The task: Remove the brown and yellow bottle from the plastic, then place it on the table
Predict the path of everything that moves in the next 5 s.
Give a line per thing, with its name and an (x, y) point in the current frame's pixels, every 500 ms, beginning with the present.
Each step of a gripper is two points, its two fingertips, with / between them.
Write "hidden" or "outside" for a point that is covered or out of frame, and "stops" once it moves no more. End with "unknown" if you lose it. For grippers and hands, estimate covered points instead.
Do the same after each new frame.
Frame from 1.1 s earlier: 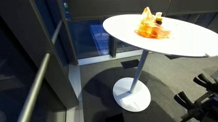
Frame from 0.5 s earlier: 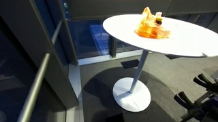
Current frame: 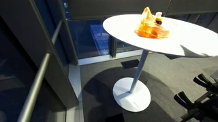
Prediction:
brown and yellow bottle: (157, 26) (157, 26) (157, 26) (157, 26) (157, 25) (163, 19) (171, 11) (179, 9) (181, 16) (181, 21) (180, 24)
black robot gripper: outside (182, 5)/(190, 2) (166, 7)/(174, 4) (158, 17)/(165, 14) (157, 19)/(163, 16) outside outside (182, 5)/(189, 3) (181, 10)/(188, 9) (180, 15)/(187, 14) (178, 18)/(187, 17)

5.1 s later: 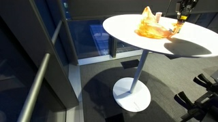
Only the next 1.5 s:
black robot gripper: (178, 19)/(187, 17) (178, 13)/(190, 11) (184, 4)/(196, 3) outside

